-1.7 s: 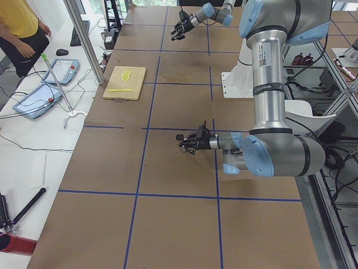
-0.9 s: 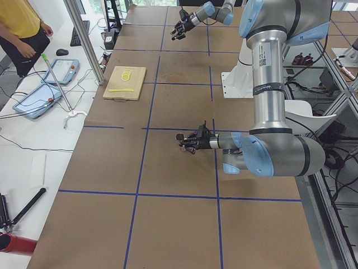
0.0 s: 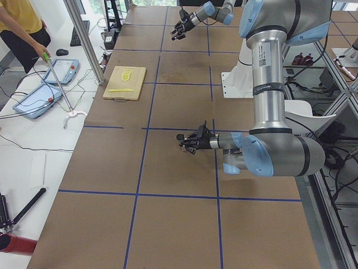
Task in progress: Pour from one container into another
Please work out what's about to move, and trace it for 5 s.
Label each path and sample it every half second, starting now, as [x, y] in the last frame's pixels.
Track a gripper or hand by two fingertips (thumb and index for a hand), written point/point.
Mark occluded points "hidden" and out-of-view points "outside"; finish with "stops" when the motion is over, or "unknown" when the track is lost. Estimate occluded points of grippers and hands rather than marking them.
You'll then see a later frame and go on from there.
human hand on the left: [49, 55]/[47, 61] [48, 50]/[45, 57] [43, 51]/[41, 58] [39, 53]/[37, 60] [36, 54]/[35, 60] [34, 55]/[33, 60] [34, 55]/[33, 61] [38, 53]/[37, 58] [45, 50]/[42, 54] [48, 47]/[44, 51] [49, 45]/[46, 50]
robot's left gripper: [180, 145]/[181, 142] [180, 145]/[181, 142] [180, 145]/[181, 141] [180, 146]/[182, 140] [183, 147]/[186, 138] [189, 151]/[193, 141] [197, 166]/[203, 153] [187, 177]/[196, 166] [163, 182]/[174, 170] [144, 171]/[154, 156] [144, 164]/[153, 149]
robot's right gripper: [172, 39]/[171, 34] [172, 39]/[171, 34] [172, 39]/[171, 34] [172, 39]/[171, 34] [172, 39]/[171, 34] [172, 39]/[171, 34] [172, 39]/[171, 34] [173, 38]/[172, 33] [175, 37]/[174, 32] [176, 39]/[177, 35] [179, 44]/[179, 41]

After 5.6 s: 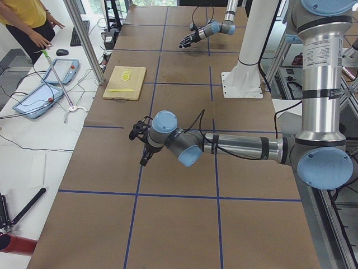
human hand on the left: [51, 43]/[48, 48] [50, 43]/[48, 48] [50, 43]/[48, 48] [50, 43]/[48, 48] [50, 43]/[48, 48] [50, 43]/[47, 48] [50, 44]/[47, 49] [50, 44]/[46, 49] [48, 45]/[45, 49] [46, 46]/[43, 50] [44, 48]/[41, 52]
robot's left gripper: [144, 162]/[154, 147] [144, 161]/[154, 147] [145, 161]/[154, 146] [145, 161]/[154, 147] [144, 162]/[154, 147] [145, 162]/[154, 147] [145, 162]/[154, 147] [145, 164]/[155, 149] [143, 170]/[154, 156] [136, 176]/[145, 159] [154, 182]/[160, 163]
robot's right gripper: [179, 47]/[180, 44] [180, 48]/[181, 45] [181, 49]/[181, 46] [181, 49]/[182, 46] [182, 49]/[182, 46] [184, 50]/[184, 45] [191, 46]/[190, 41] [194, 39]/[192, 34] [186, 23]/[184, 19] [177, 6]/[175, 2] [180, 3]/[179, 0]

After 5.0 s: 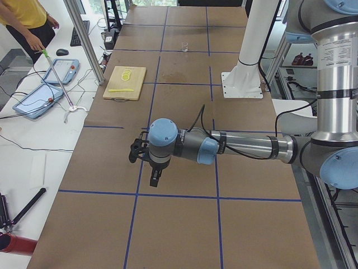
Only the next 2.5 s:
robot's left gripper: [155, 183]/[161, 163] [158, 191]/[165, 172] [161, 192]/[168, 173] [164, 191]/[170, 173] [165, 191]/[170, 172] [167, 183]/[171, 164]

